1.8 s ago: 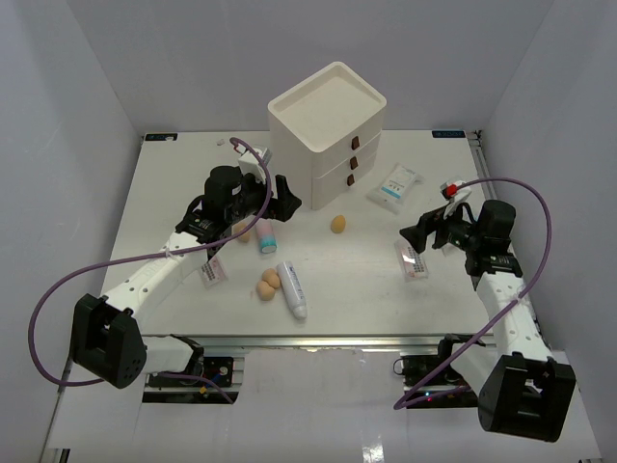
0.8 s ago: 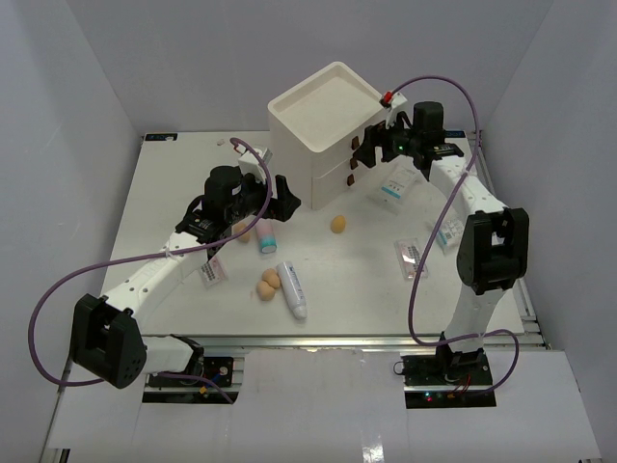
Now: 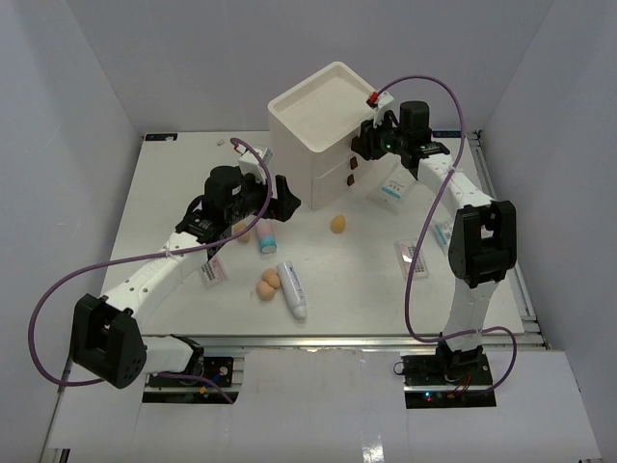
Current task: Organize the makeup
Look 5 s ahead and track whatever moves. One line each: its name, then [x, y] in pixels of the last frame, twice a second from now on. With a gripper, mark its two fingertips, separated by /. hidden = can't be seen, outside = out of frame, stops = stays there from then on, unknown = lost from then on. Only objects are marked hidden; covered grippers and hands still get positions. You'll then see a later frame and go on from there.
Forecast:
white drawer with brown handle: [336, 129] [340, 132] [357, 146] [369, 156] stops
orange makeup sponge: [337, 224] [337, 224] [337, 224] [337, 224] [337, 224] [337, 224] hidden [338, 224] [329, 228] [328, 195] [357, 152]
robot's left gripper: [273, 192]/[300, 201] [273, 192]/[299, 201] [273, 192]/[299, 201] [275, 193]/[301, 202] [299, 204]/[316, 219] [324, 224]/[340, 234] [329, 214]/[348, 223] [332, 215]/[345, 221] [328, 224]/[330, 225] [319, 190]/[321, 191] [361, 147]/[363, 148]
robot's right gripper: [351, 148]/[357, 144] [355, 145]/[355, 145] [379, 165]/[379, 165] [384, 179]/[397, 171] [402, 209]/[417, 192] [396, 237]/[405, 217] stops

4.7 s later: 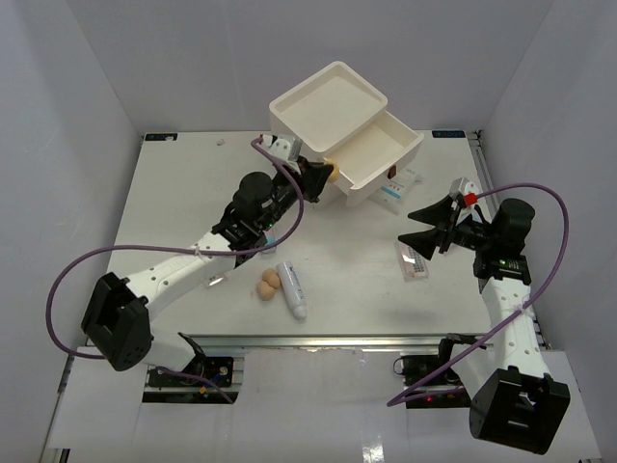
orange makeup sponge: [332, 171] [367, 149] [389, 144] [398, 146] [395, 147] [392, 149] [387, 152] [385, 153] stops
beige makeup sponge: [272, 279] [272, 279] [272, 279] [272, 279] [272, 279] [272, 278] [273, 271] [274, 262] [296, 212] [371, 138] [352, 172]
robot's left gripper: [329, 165]/[332, 166] [360, 150]/[374, 155] [350, 141]/[372, 150] [236, 178]/[264, 184] [173, 188]/[206, 185] [151, 199]/[182, 192] [152, 198]/[183, 192] [157, 197]/[187, 192] [182, 194]/[212, 194] [221, 200]/[249, 207] [235, 204]/[260, 211]
robot's right gripper: [398, 235]/[408, 214] [399, 235]/[408, 214] [394, 245]/[401, 221] [324, 288]/[317, 261] [270, 285]/[273, 269] [261, 281]/[267, 266] [265, 275]/[270, 262] [268, 268]/[269, 266] [298, 199]/[299, 197] [368, 136]/[371, 134] [372, 142]/[391, 129]

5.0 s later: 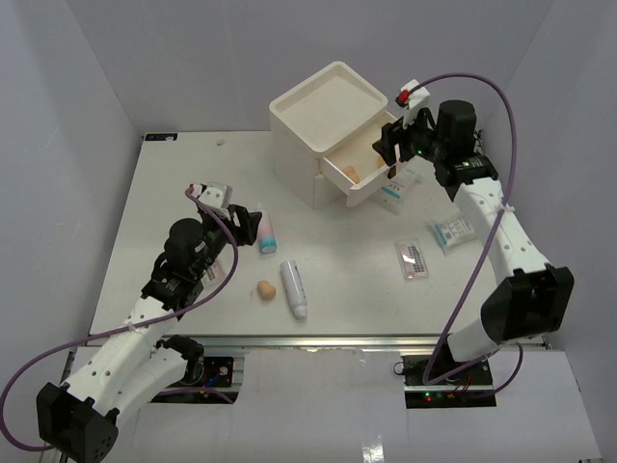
beige makeup sponge: [351, 175] [369, 172] stops
beige makeup sponge: [266, 289] [266, 289] [266, 289] [268, 291] [293, 256] [334, 196] [363, 150] [350, 155] [358, 159] stops
robot's left gripper: [237, 205]/[261, 212] [256, 250]/[260, 249] [256, 282]/[267, 278] [266, 288]/[268, 287] [284, 243]/[284, 243] [349, 133]/[349, 133] [358, 134]/[377, 136] [298, 154]/[301, 154] [234, 208]/[245, 203] [234, 227]/[242, 223] [235, 221]/[236, 221]
robot's right gripper: [373, 145]/[391, 131] [379, 246]/[388, 224] [386, 239]/[396, 217] stops

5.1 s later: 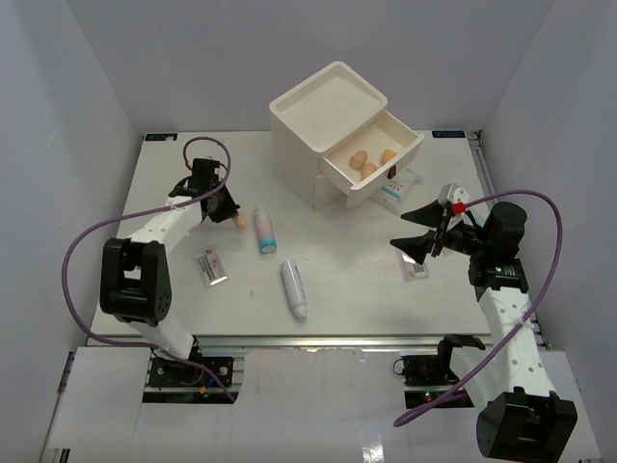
white drawer with brown handle: [371, 156] [371, 156] [371, 156] [371, 156] [371, 156] [371, 156] [371, 156] [371, 156] [366, 152] [354, 141] [346, 135]
orange makeup sponge: [389, 157] [389, 157] [389, 157] [389, 157] [389, 157] [389, 157] [389, 157] [389, 157] [384, 152] [371, 140] [362, 135]
beige makeup sponge: [369, 172] [369, 172] [369, 172] [369, 172] [369, 172] [369, 172] [369, 172] [369, 172] [366, 166] [353, 156] [344, 150]
beige makeup sponge: [358, 159] [358, 159] [358, 161] [358, 161] [359, 160] [359, 160] [359, 160] [359, 160] [354, 156] [342, 145] [335, 142]
beige makeup sponge: [239, 220] [335, 174] [370, 150] [374, 151] [375, 154] [375, 154] [375, 154] [375, 154] [371, 150] [358, 140] [350, 136]
robot's left gripper: [235, 213]/[236, 213] [333, 162]/[334, 162] [361, 136]/[374, 139] [339, 139]/[353, 143] [254, 184]/[254, 184] [261, 186]/[261, 186] stops
robot's right gripper: [390, 239]/[401, 215] [390, 239]/[401, 215] [391, 239]/[402, 216] [393, 238]/[404, 215] [406, 221]/[411, 216] [420, 191]/[424, 191] [402, 181]/[406, 182] [390, 195]/[394, 197] [382, 177]/[387, 181] [372, 165]/[378, 168] [361, 163]/[366, 166]

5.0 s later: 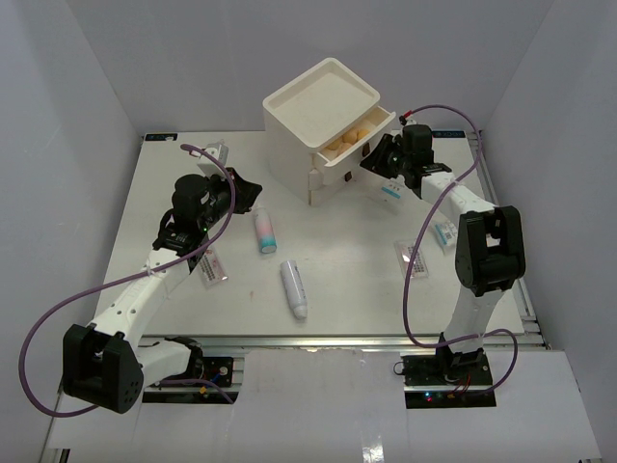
white drawer with brown handle: [346, 135] [339, 130] [332, 125] stops
white drawer with brown handle: [330, 149] [330, 149] [330, 149] [330, 149] [330, 149] [330, 149] [331, 149] [334, 152] [354, 166] [361, 171] [361, 171]
robot's left gripper: [260, 185]/[260, 185] [260, 186]/[260, 186] [260, 187]/[261, 187] [260, 187]/[261, 187] [261, 188]/[262, 188] [259, 189]/[267, 190] [259, 189]/[268, 191] [259, 189]/[268, 191] [259, 190]/[270, 191] [258, 190]/[272, 192] [262, 194]/[276, 196]
robot's right gripper: [361, 164]/[366, 166] [350, 143]/[354, 144] [340, 146]/[345, 146] [336, 147]/[341, 146] [348, 162]/[354, 159] [352, 166]/[366, 157] [342, 165]/[353, 158] [350, 160]/[350, 160] [384, 182]/[384, 182] [385, 185]/[403, 174] [400, 226]/[417, 212]

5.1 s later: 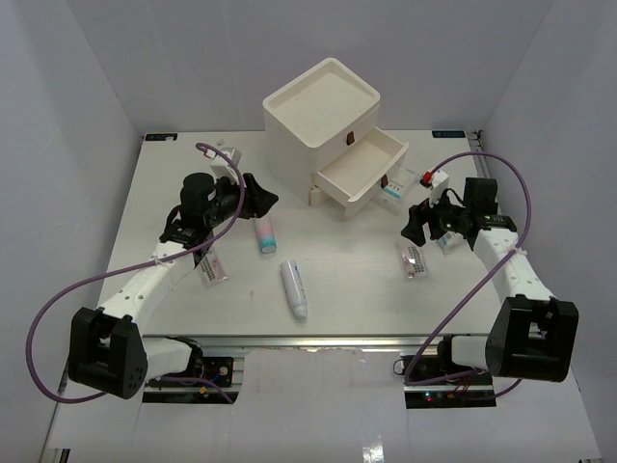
pink and teal bottle: [264, 230] [264, 230] [264, 230] [264, 230] [260, 230] [306, 193] [349, 159] hidden hidden hidden [360, 176]
robot's left gripper: [262, 194]/[277, 196] [257, 196]/[281, 198] [253, 213]/[278, 209] [249, 234]/[275, 229] [254, 232]/[269, 230] [274, 194]/[290, 199] [355, 151]/[370, 161] [361, 157]/[374, 168] [362, 148]/[385, 168] [303, 148]/[333, 167] [206, 194]/[237, 195]
robot's right gripper: [402, 231]/[420, 217] [400, 241]/[420, 228] [401, 250]/[421, 237] [403, 248]/[423, 234] [405, 248]/[426, 234] [405, 247]/[426, 233] [406, 246]/[426, 232] [407, 245]/[427, 231] [406, 247]/[425, 231] [369, 279]/[374, 253] [298, 280]/[308, 259]

